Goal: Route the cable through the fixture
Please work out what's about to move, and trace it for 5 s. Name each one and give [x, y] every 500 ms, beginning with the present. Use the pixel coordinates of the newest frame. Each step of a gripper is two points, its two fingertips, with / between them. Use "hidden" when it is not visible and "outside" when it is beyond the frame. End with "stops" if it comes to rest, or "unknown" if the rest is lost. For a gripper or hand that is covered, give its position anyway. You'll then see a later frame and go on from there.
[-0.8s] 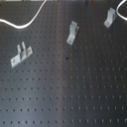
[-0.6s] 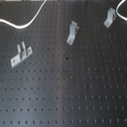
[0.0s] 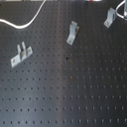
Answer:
white cable with red mark: [41, 7] [41, 7] [42, 7] [43, 6] [54, 6] [62, 9] [65, 12] [68, 15] [68, 15] [67, 12] [66, 9]
robot gripper: outside outside outside outside outside outside outside [124, 20]/[124, 16] [122, 22]/[122, 18] outside outside

